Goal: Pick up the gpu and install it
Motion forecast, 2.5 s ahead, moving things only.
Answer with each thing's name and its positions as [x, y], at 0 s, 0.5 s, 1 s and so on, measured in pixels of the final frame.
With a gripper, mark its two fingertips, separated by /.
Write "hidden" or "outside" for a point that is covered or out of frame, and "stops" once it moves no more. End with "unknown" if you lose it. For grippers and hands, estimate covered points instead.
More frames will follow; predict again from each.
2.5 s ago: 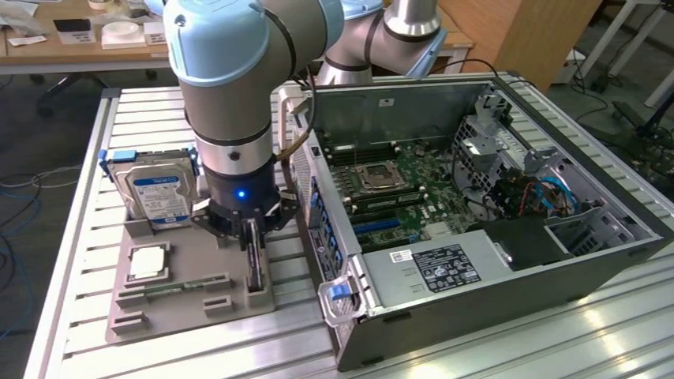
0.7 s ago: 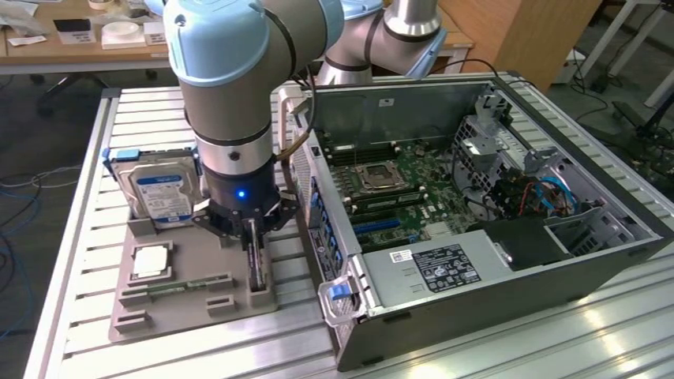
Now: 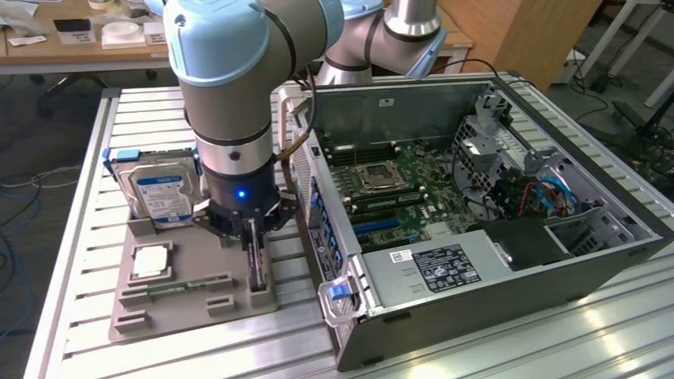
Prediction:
graphics card: [254, 253] [254, 249] [253, 246] [252, 242] [252, 236] [251, 228]
gripper: [260, 244]/[248, 245] [260, 243]/[248, 244] [259, 238]/[247, 240] [259, 235]/[247, 237] [258, 231]/[246, 233] [258, 225]/[245, 226]

